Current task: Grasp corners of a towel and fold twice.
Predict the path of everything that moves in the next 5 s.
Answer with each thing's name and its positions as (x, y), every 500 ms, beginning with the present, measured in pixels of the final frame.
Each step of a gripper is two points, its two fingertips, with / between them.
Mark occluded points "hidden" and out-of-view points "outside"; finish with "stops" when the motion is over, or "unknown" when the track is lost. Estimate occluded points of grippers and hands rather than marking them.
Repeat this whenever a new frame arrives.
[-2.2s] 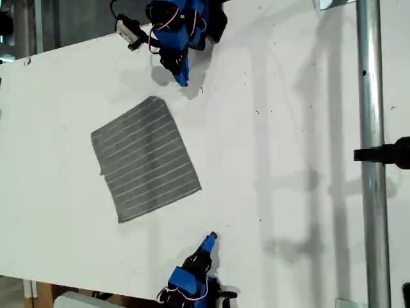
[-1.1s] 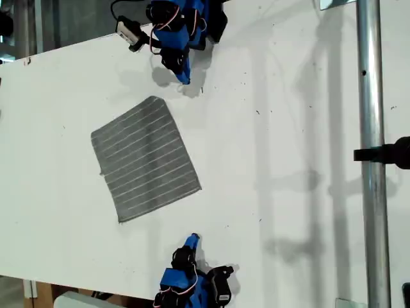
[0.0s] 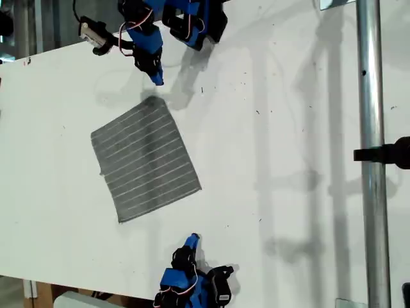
robot's left gripper: (196, 235)/(196, 235) (196, 235)/(196, 235) (196, 235)/(196, 235) (196, 235)/(196, 235) (196, 235)/(196, 235) (196, 234)/(195, 234) (185, 229)/(185, 228) (179, 195)/(179, 195) (175, 178)/(182, 165) (170, 181)/(179, 166) (184, 180)/(191, 165)
robot's right gripper: (156, 85)/(156, 85) (130, 95)/(130, 72) (128, 91)/(127, 68) (145, 99)/(142, 78) (154, 102)/(153, 98) (154, 105)/(154, 105) stops

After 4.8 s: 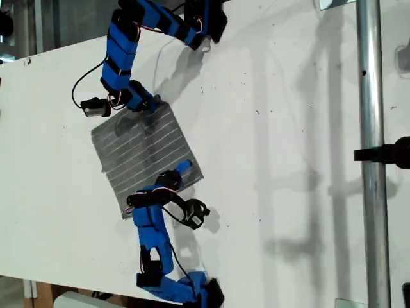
gray striped towel: (145, 154) (145, 154) (145, 155) (161, 158) (190, 163) (185, 163) (162, 159) (158, 160) (163, 161) (163, 158) (163, 157)
robot's left gripper: (180, 179)/(188, 164) (187, 178)/(191, 167) (187, 179)/(187, 179) (196, 192)/(196, 191) (226, 220)/(226, 219) (203, 219)/(203, 219) (155, 213)/(156, 213) (153, 216)/(153, 216) (173, 213)/(174, 212) (168, 213)/(172, 198) (157, 241)/(159, 229)
robot's right gripper: (154, 106)/(154, 106) (154, 106)/(154, 106) (154, 106)/(154, 106) (174, 109)/(174, 109) (221, 109)/(221, 109) (195, 113)/(195, 113) (138, 107)/(138, 107) (141, 111)/(141, 111) (165, 103)/(165, 102) (166, 99)/(166, 99) (151, 85)/(150, 76)

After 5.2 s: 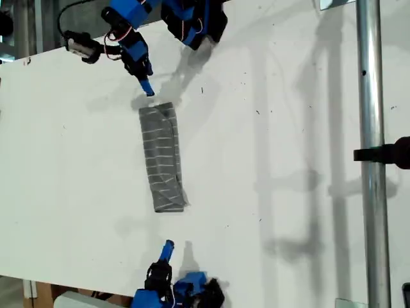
gray striped towel: (163, 157) (163, 157) (163, 163) (168, 160) (180, 125) (174, 143) (174, 148) (174, 153) stops
robot's left gripper: (168, 243)/(169, 240) (199, 230)/(199, 230) (202, 232)/(202, 232) (204, 233)/(204, 233) (203, 233)/(203, 233) (204, 233)/(204, 233) (204, 232)/(204, 232) (205, 232)/(205, 231) (205, 236)/(205, 235) stops
robot's right gripper: (149, 78)/(150, 63) (152, 86)/(157, 69) (158, 109)/(165, 93) (161, 117)/(161, 116) (168, 82)/(168, 82) (156, 141)/(156, 140) (156, 158)/(157, 155) (126, 168)/(132, 151) (171, 98)/(171, 97) (188, 82)/(189, 79) (188, 81)/(189, 78)

